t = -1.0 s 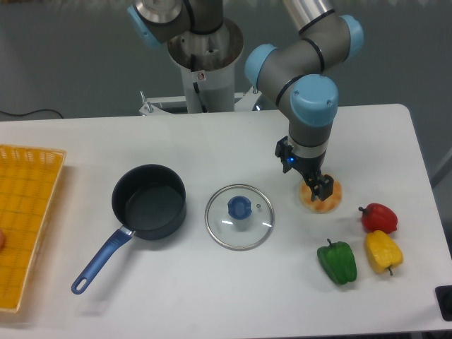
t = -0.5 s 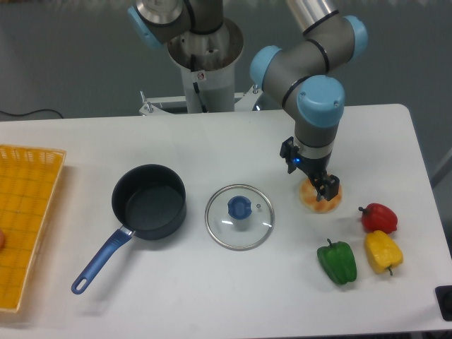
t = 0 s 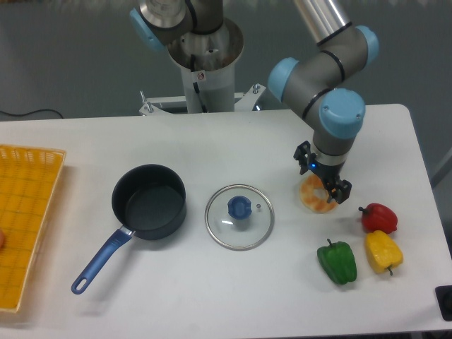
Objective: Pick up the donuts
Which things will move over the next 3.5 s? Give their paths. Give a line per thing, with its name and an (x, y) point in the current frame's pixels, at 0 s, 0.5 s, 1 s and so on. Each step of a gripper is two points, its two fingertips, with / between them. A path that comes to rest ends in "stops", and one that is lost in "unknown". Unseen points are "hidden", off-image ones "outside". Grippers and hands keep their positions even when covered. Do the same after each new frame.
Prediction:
orange glazed donut: (321, 194) (321, 194) (321, 194) (320, 194) (320, 193) (321, 191) (320, 186) (310, 174)
gripper: (328, 200)/(304, 174) (343, 209)/(319, 182) (347, 219)/(328, 189) (336, 218)/(320, 189) (333, 213)/(321, 192) (331, 205)/(326, 197) (333, 198)/(330, 191) (325, 187)/(321, 180)

